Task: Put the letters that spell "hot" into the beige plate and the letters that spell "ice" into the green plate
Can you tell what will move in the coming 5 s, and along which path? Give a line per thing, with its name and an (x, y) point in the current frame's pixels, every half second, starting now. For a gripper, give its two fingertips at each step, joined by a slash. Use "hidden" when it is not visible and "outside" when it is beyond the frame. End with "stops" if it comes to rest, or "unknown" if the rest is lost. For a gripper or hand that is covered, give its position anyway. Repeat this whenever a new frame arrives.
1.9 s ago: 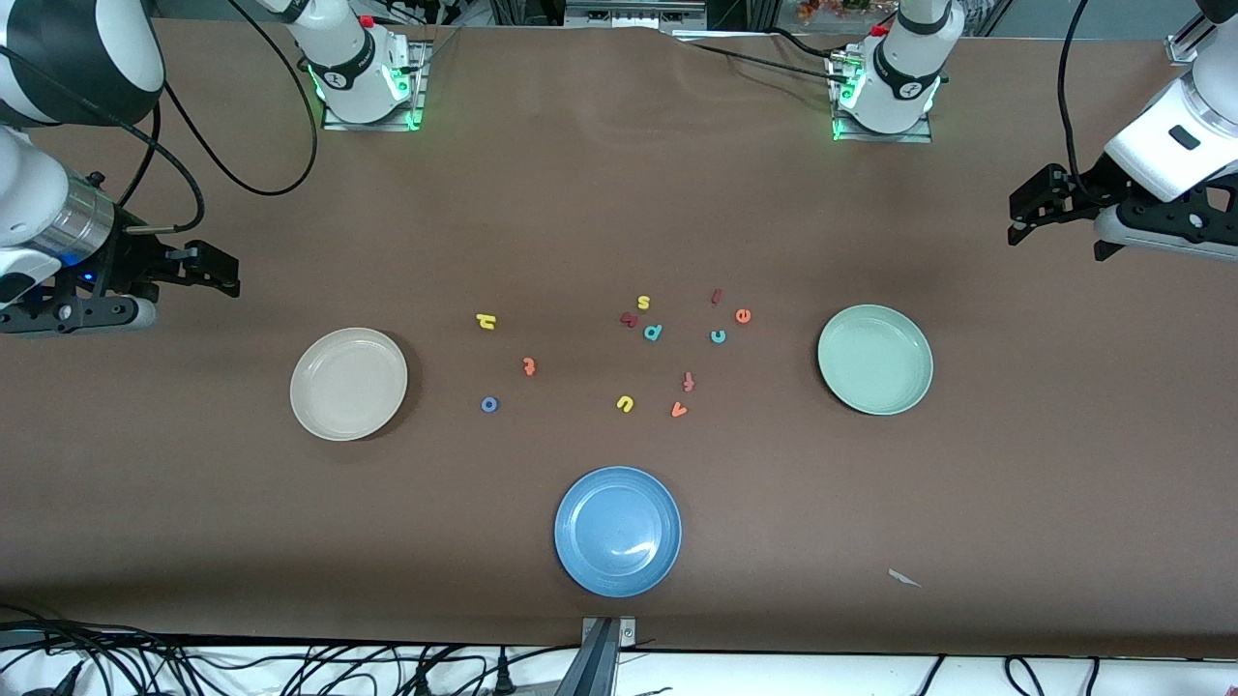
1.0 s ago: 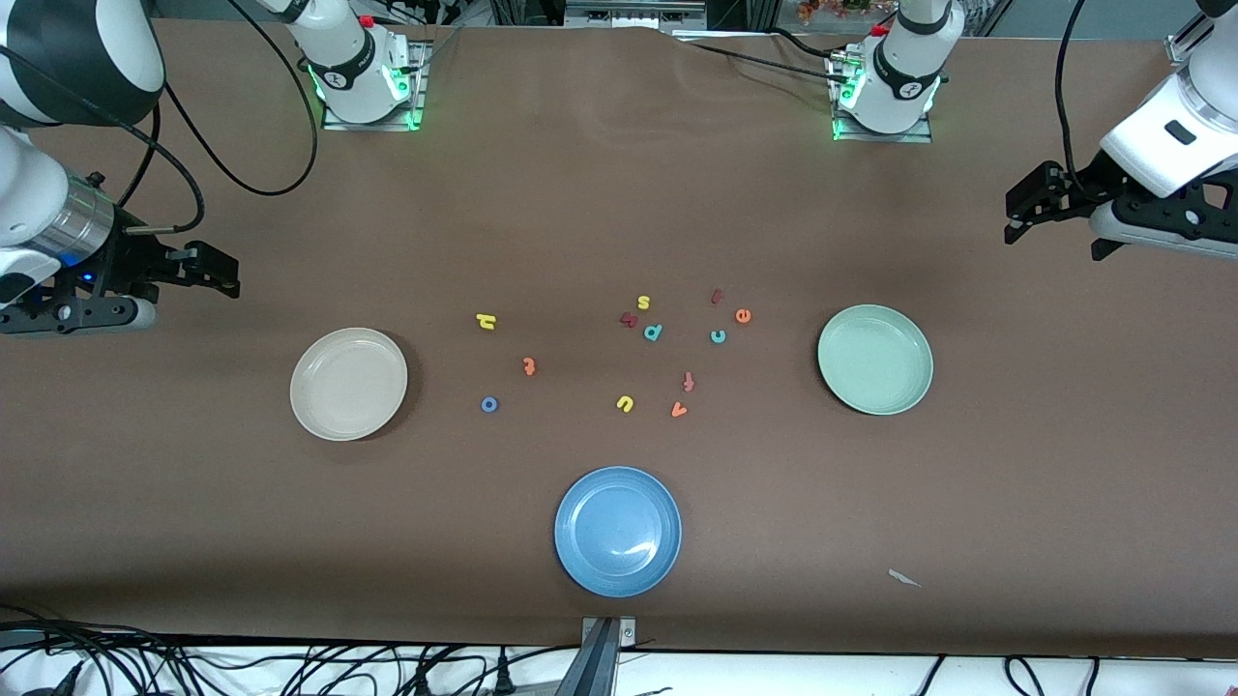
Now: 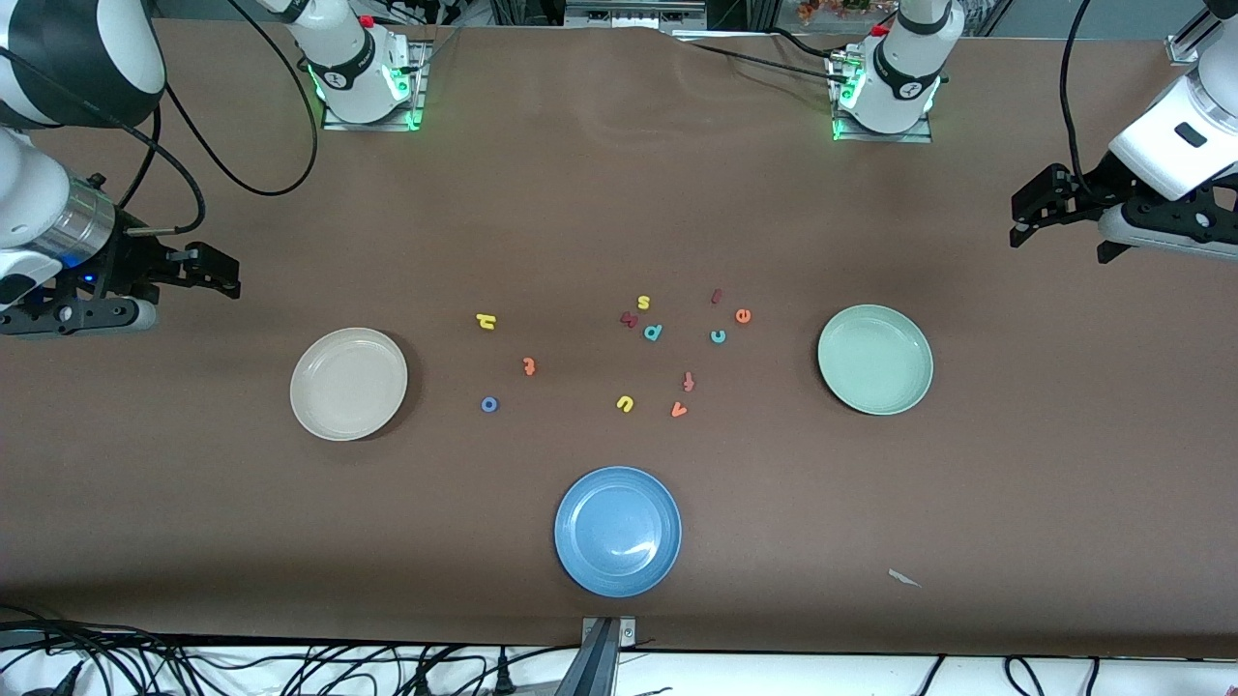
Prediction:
robot's left gripper: (1013, 240)/(1093, 255) (1014, 241)/(1093, 255) (1001, 247)/(1079, 262) (952, 261)/(1023, 280) (832, 280)/(892, 305) (739, 291)/(792, 311) (738, 303)/(783, 319) (729, 311)/(766, 322) (723, 312)/(759, 323) (733, 319)/(757, 326) (732, 318)/(756, 325)
robot's right gripper: (161, 297)/(234, 292) (171, 301)/(243, 295) (184, 306)/(255, 300) (234, 316)/(302, 312) (285, 326)/(350, 323) (384, 353)/(441, 358) (472, 361)/(523, 370) (498, 361)/(546, 370) (504, 362)/(543, 370) (515, 365)/(541, 369) (523, 365)/(537, 368)

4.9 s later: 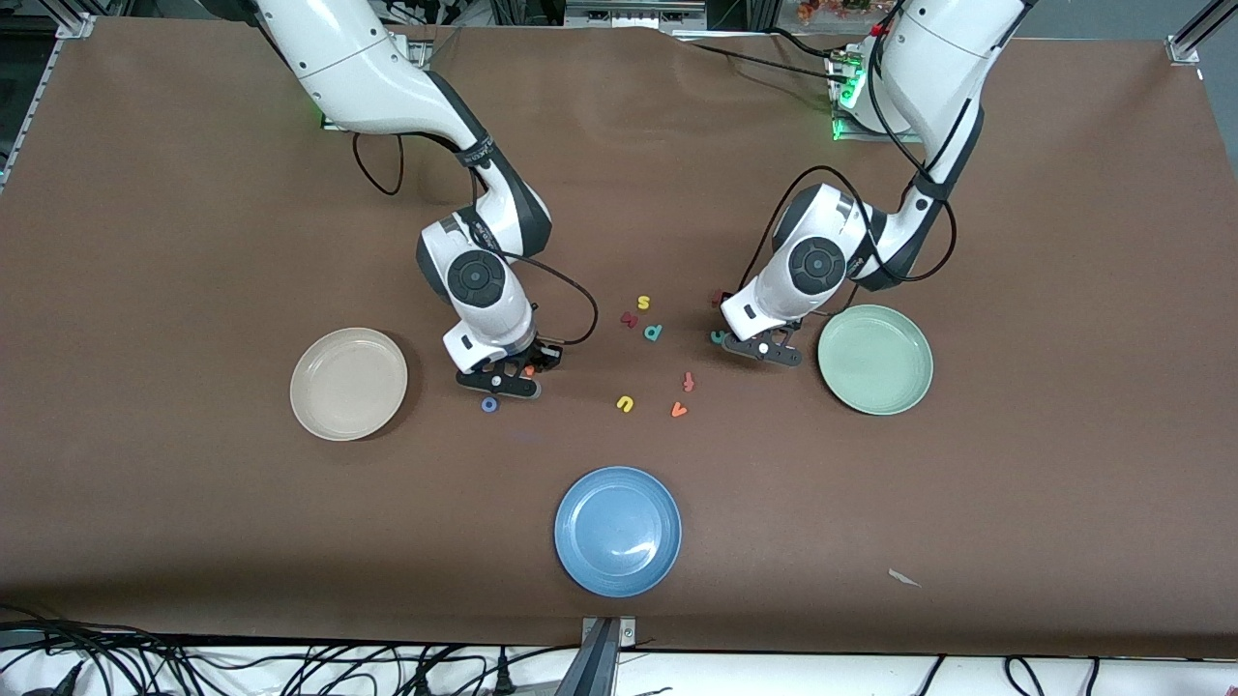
orange letter t: (528, 369) (517, 375) (506, 381) (428, 394) (368, 387) (358, 391) hidden hidden (362, 394) stops
robot's left gripper: (733, 319)/(757, 325) (731, 318)/(746, 322) (732, 317)/(747, 321) (752, 322)/(769, 326) (848, 359)/(864, 365) (868, 366)/(883, 372) (863, 365)/(887, 375) (838, 354)/(884, 379) (763, 323)/(806, 354) (735, 320)/(780, 345) (725, 335)/(772, 350)
robot's right gripper: (521, 364)/(539, 368) (525, 366)/(535, 368) (500, 375)/(511, 376) (422, 386)/(434, 386) (356, 381)/(367, 380) (343, 383)/(375, 382) (377, 389)/(428, 391) (429, 397)/(478, 402) (447, 396)/(496, 404) (462, 396)/(509, 403) (474, 403)/(502, 406)

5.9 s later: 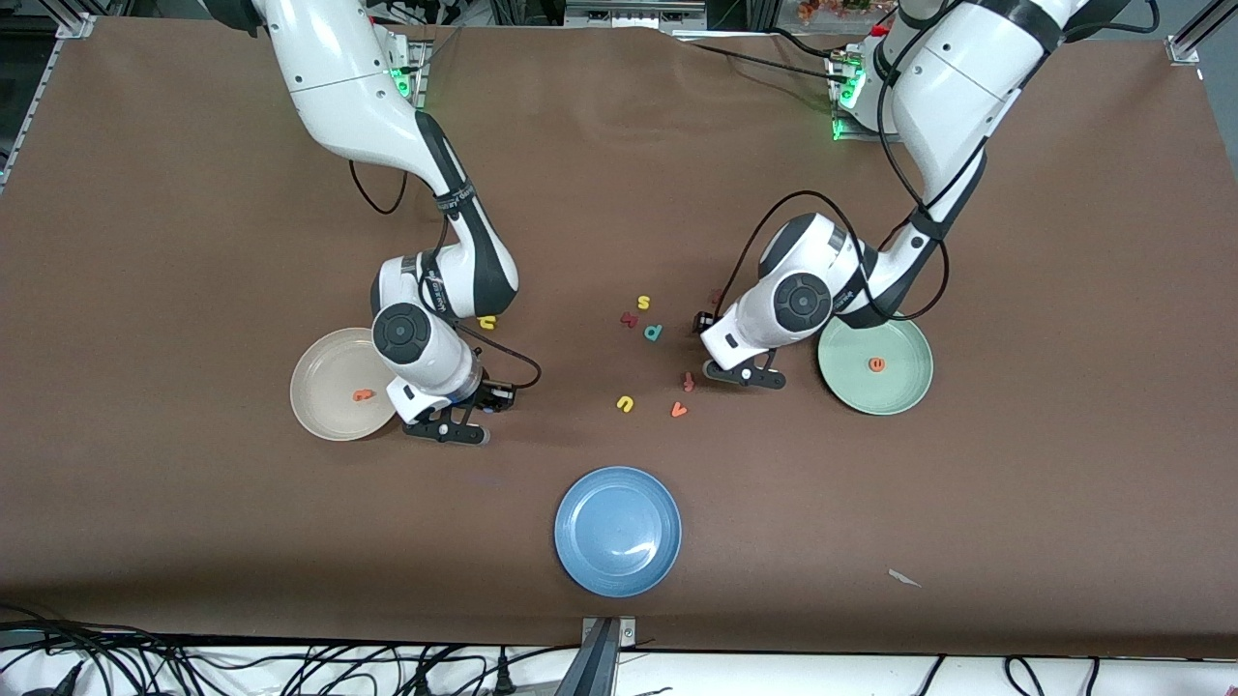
blue letter o: (487, 406) hidden hidden (370, 363) (371, 363) hidden (371, 363) stops
robot's left gripper: (703, 331)/(740, 338) (705, 333)/(725, 337) (712, 336)/(726, 339) (725, 343)/(739, 345) (761, 354)/(776, 356) (836, 380)/(851, 384) (861, 364)/(875, 368) (837, 355)/(851, 360) (815, 346)/(855, 363) (748, 312)/(795, 339) (704, 295)/(751, 313)
robot's right gripper: (482, 405)/(497, 407) (455, 406)/(470, 407) (372, 391)/(387, 389) (355, 365)/(379, 363) (380, 353)/(430, 355) (432, 340)/(480, 348) (465, 320)/(510, 331) (464, 317)/(505, 327) (470, 318)/(500, 326) (475, 319)/(496, 324) (480, 320)/(498, 324)

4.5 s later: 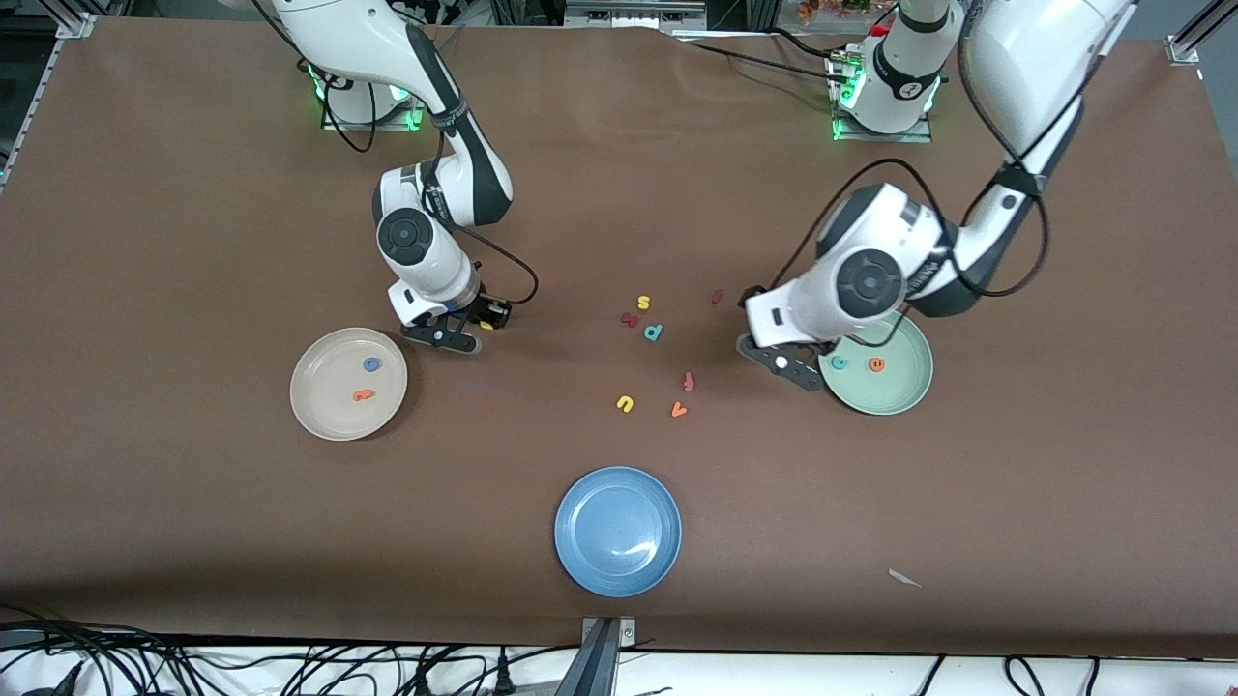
yellow letter h: (486, 323) (487, 325) (434, 340) (370, 351) (353, 364) (353, 370) stops
robot's left gripper: (751, 313)/(798, 340) (705, 295)/(752, 313) (702, 296)/(748, 313) (695, 297)/(731, 310) (703, 295)/(730, 305) (706, 294)/(725, 300) (711, 298)/(716, 299) (745, 313)/(750, 315) (827, 345)/(832, 347) (857, 353)/(864, 356) (835, 345)/(874, 363)
robot's right gripper: (475, 319)/(496, 324) (479, 320)/(497, 324) (435, 338)/(454, 341) (358, 347)/(378, 348) (333, 359)/(356, 359) (334, 363)/(386, 365) (367, 355)/(420, 358) (352, 340)/(409, 342) (281, 331)/(341, 332) (204, 276)/(268, 279) (167, 222)/(236, 223)

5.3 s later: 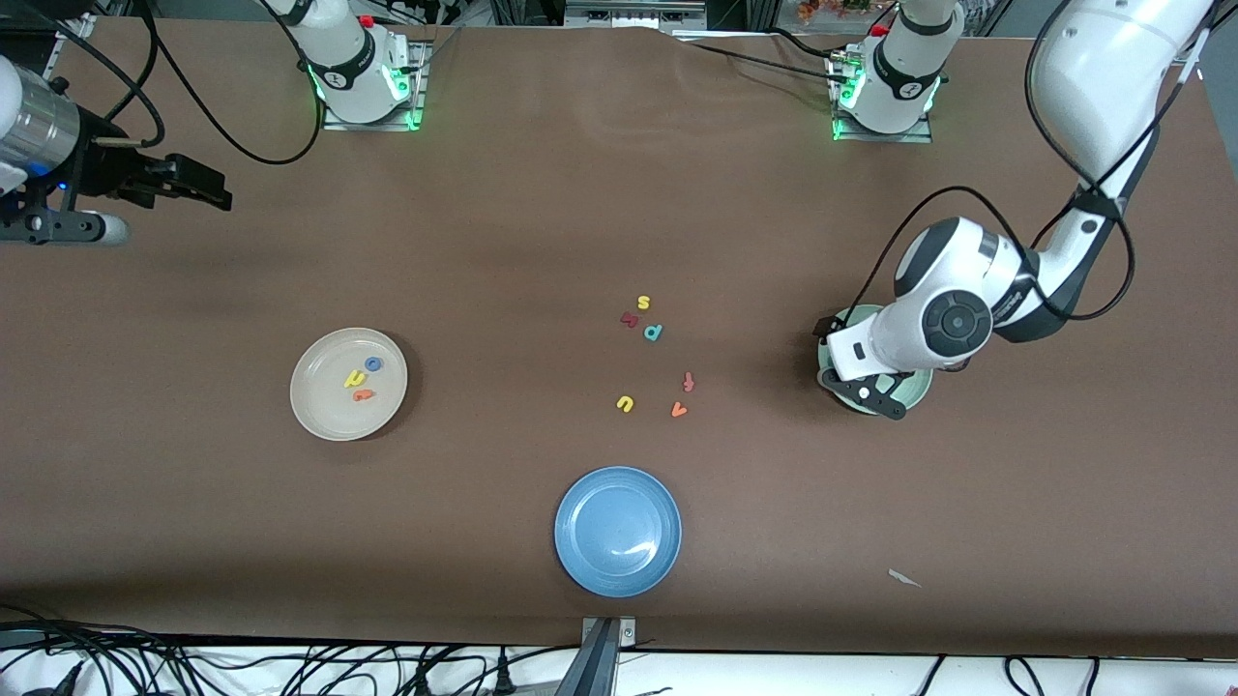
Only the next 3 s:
robot's left gripper: (825, 339)/(874, 363) (832, 340)/(886, 367) (871, 314)/(935, 342) (902, 287)/(973, 314) (942, 286)/(1015, 307) (977, 269)/(1058, 281) (990, 247)/(1068, 256)

